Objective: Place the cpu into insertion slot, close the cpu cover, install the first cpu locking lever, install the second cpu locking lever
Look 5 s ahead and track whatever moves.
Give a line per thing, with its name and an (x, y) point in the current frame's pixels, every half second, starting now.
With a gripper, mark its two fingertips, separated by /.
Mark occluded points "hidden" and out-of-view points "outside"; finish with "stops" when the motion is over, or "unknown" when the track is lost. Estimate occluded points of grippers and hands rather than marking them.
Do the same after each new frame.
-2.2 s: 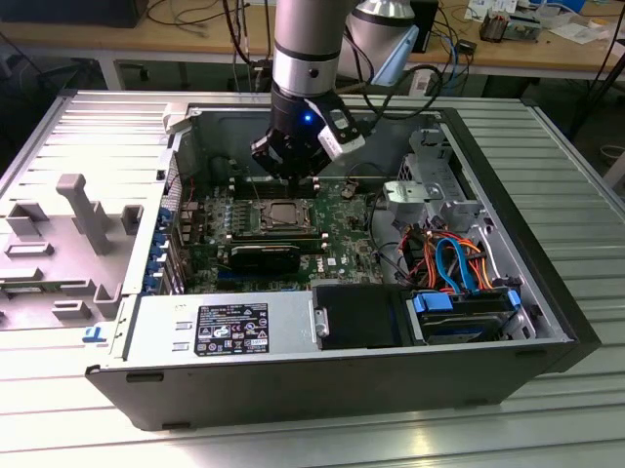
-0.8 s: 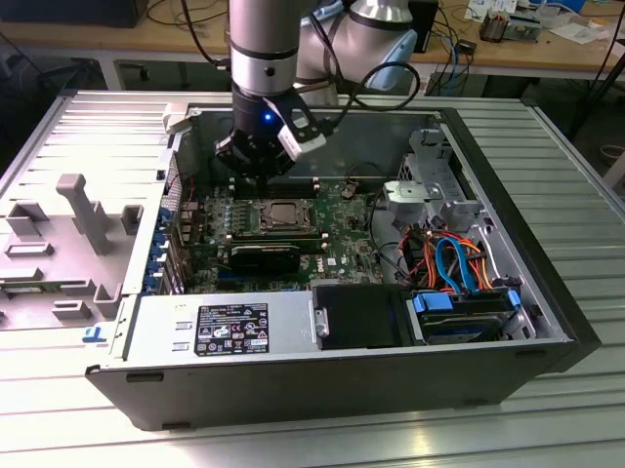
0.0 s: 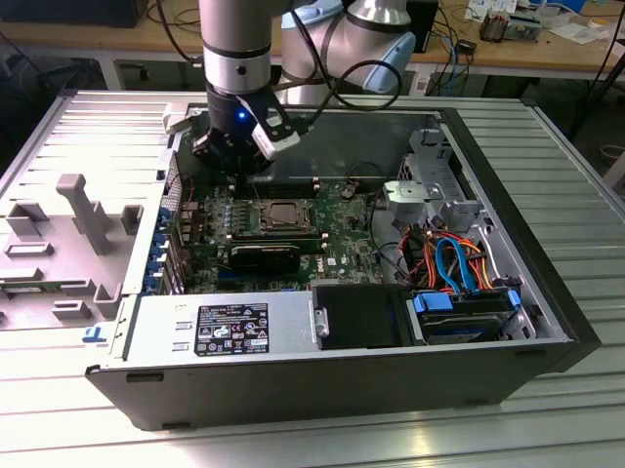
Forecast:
metal cpu locking lever: (253, 183) (253, 183) (253, 183) (253, 183) (253, 183) (253, 183) (253, 183) (256, 182) (272, 188) (278, 190) (278, 190)
gripper: (242, 191)/(241, 191) (238, 188)/(238, 188) (238, 183)/(238, 183) (246, 181)/(245, 181) (249, 181)/(248, 181) (240, 180)/(239, 180) (240, 177)/(240, 177) (248, 177)/(248, 177) (256, 177)/(256, 177) stops

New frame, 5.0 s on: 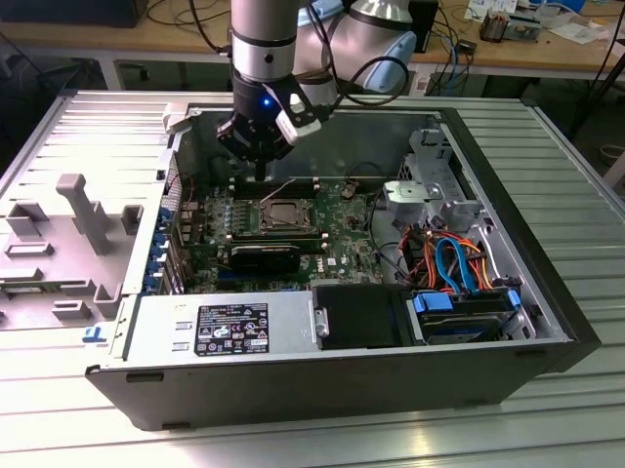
gripper: (260, 177)/(260, 177) (262, 181)/(262, 181) (265, 185)/(265, 185) (266, 188)/(265, 188) (268, 191)/(267, 191) (269, 192)/(268, 192) (269, 193)/(268, 193) (269, 193)/(268, 193) (270, 194)/(270, 194) (273, 194)/(273, 194) (277, 195)/(276, 195)

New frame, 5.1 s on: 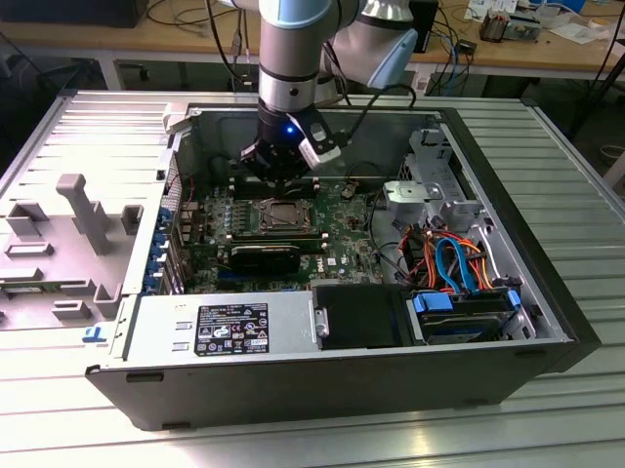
gripper: (278, 195)/(277, 195) (279, 196)/(279, 196) (280, 198)/(279, 198) (282, 198)/(281, 198) (286, 199)/(286, 199) (289, 199)/(289, 199) stops

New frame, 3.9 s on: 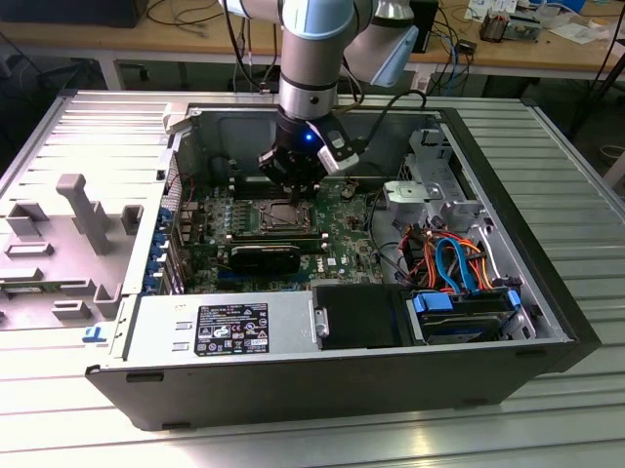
gripper: (294, 201)/(293, 201) (294, 201)/(293, 201) (294, 201)/(293, 201) (294, 201)/(293, 201) (295, 201)/(295, 201) (296, 201)/(296, 201) (296, 199)/(296, 199) (297, 196)/(296, 196) (295, 193)/(295, 193) (286, 193)/(286, 193) (278, 192)/(277, 192)

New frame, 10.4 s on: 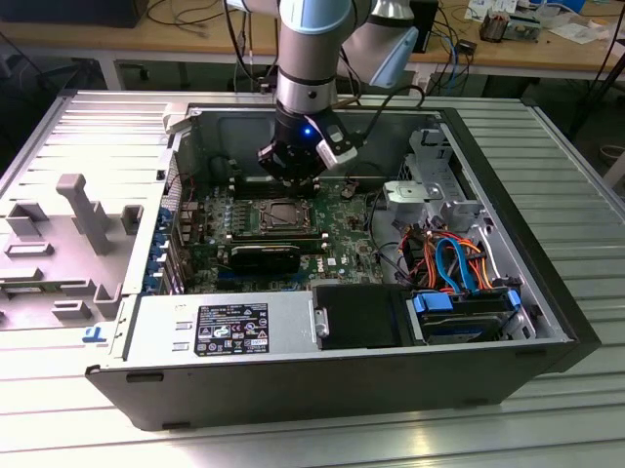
gripper: (293, 194)/(293, 194) (294, 195)/(293, 195) (294, 198)/(294, 198) (291, 199)/(290, 199) (287, 199)/(287, 199) (284, 199)/(283, 199) (280, 199)/(280, 199) (280, 199)/(279, 199) (278, 199)/(277, 199) (272, 199)/(272, 199) (270, 197)/(270, 197)

